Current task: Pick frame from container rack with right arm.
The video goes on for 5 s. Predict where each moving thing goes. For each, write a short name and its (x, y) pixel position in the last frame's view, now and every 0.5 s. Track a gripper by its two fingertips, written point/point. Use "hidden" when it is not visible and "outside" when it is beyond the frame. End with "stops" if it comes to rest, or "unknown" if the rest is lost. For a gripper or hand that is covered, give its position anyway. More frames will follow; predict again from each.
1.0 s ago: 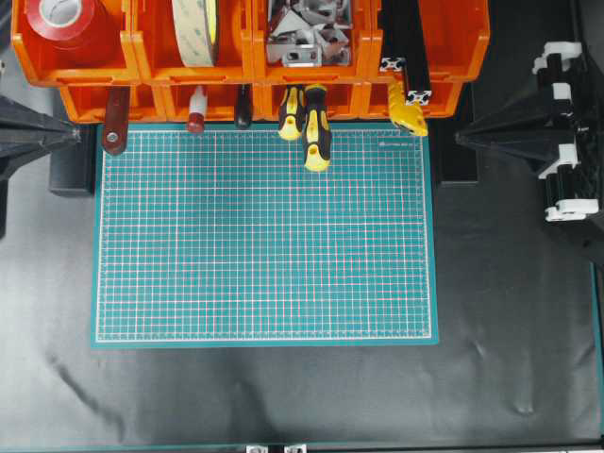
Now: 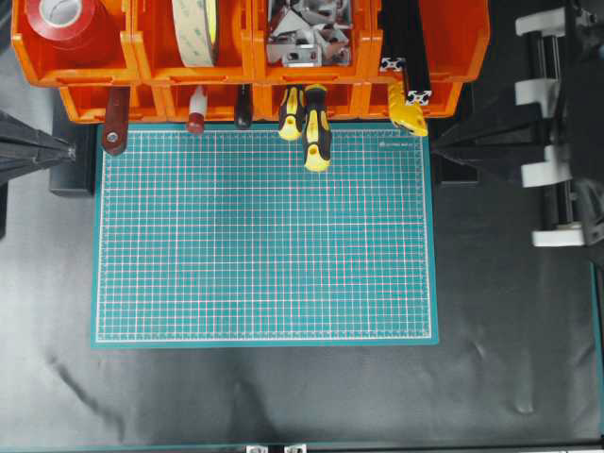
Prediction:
black aluminium extrusion frame: (413, 45) (413, 45) (413, 45) (413, 45) (413, 45) (419, 48) (420, 96) (343, 250) (298, 314) (282, 272) (252, 242)
robot's left gripper: (58, 134)/(56, 143) (59, 135)/(58, 144) (61, 134)/(60, 143) (63, 134)/(61, 143) (64, 132)/(63, 141) (64, 132)/(63, 141) (64, 131)/(63, 140) (45, 127)/(44, 136) (10, 115)/(9, 124) stops
robot's right gripper: (438, 153)/(437, 138) (429, 122)/(432, 110) (428, 151)/(448, 90) (412, 134)/(431, 72) (404, 109)/(417, 59) (407, 102)/(414, 75) (431, 148)/(445, 122) (335, 332)/(335, 316) (318, 364)/(305, 356) (303, 299)/(287, 290) (272, 275)/(256, 265)

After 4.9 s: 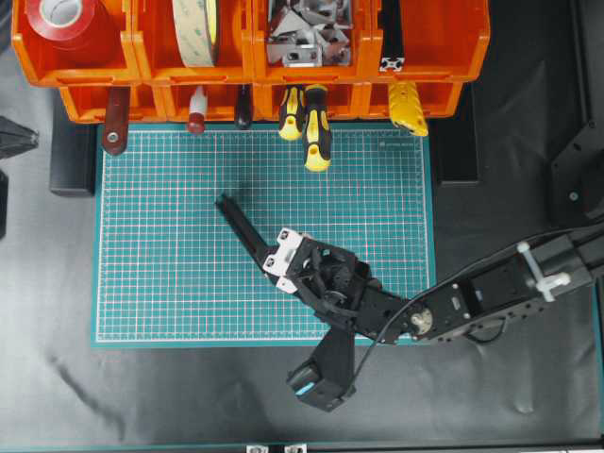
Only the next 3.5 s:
black aluminium extrusion frame: (253, 241) (251, 248) (248, 259) (245, 268) stops
robot's left gripper: (10, 115)/(9, 124) (13, 117)/(11, 126) (18, 118)/(16, 127) (16, 114)/(15, 123) (14, 113)/(13, 122) (12, 113)/(11, 122) (12, 112)/(10, 121) (4, 100)/(3, 109)
robot's right gripper: (275, 272)/(259, 262) (273, 285)/(257, 274) (287, 307)/(249, 273) (313, 324)/(280, 279) (299, 323)/(288, 255) (349, 302)/(344, 220) (456, 251)/(445, 171) (499, 215)/(487, 136)

